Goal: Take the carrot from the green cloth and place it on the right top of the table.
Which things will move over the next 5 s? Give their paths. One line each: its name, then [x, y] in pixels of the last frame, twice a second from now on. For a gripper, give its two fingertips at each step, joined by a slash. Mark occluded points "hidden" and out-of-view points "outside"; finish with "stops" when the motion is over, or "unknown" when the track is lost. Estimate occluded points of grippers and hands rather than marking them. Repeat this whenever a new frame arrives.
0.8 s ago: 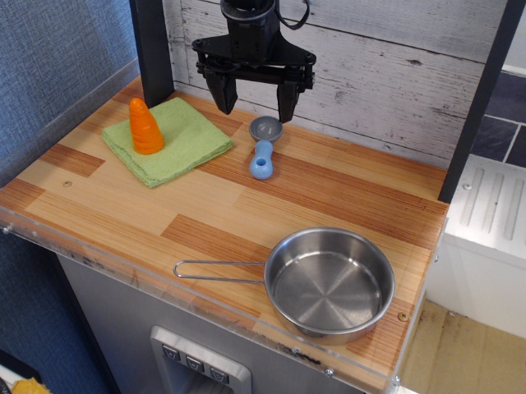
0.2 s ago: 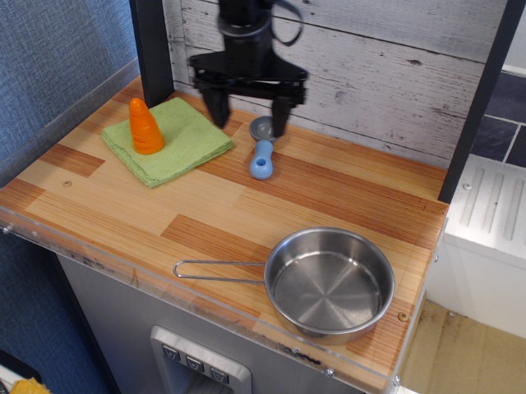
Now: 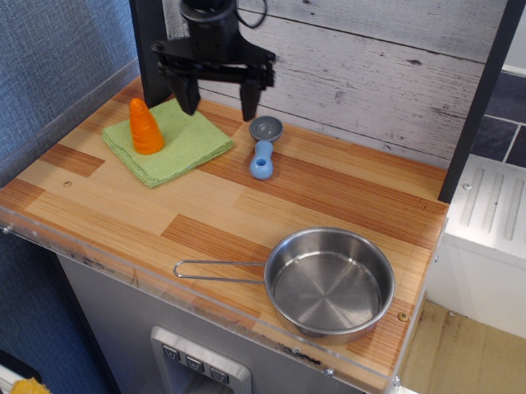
orange toy carrot: [145, 129] [145, 129] [145, 129] [146, 129] [148, 130] [155, 127] [191, 109] [228, 91] [305, 98] [358, 130] [380, 158]
black gripper: [190, 114]/[248, 121] [140, 106]/[199, 109] [101, 110]/[158, 108] [112, 131]/[164, 123] [124, 137]/[168, 133] [137, 133]/[172, 131] [173, 114]/[208, 114] [210, 96]/[245, 97] [287, 103]/[324, 106] [339, 133]/[377, 138] [358, 159]/[401, 166]

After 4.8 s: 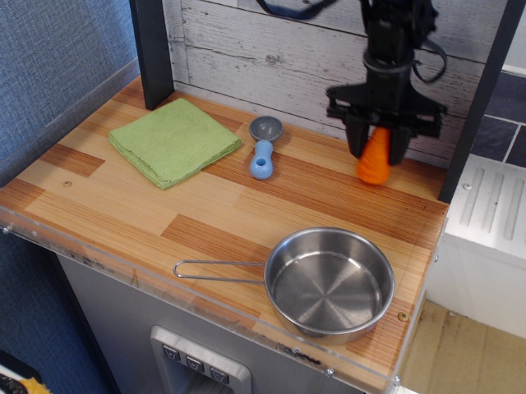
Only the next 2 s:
orange toy carrot: [376, 156] [385, 160] [391, 163] stops
black gripper: [357, 158]/[394, 164] [360, 160]/[412, 168] [360, 164]/[420, 174] [357, 147]/[419, 157] [347, 112]/[413, 119]

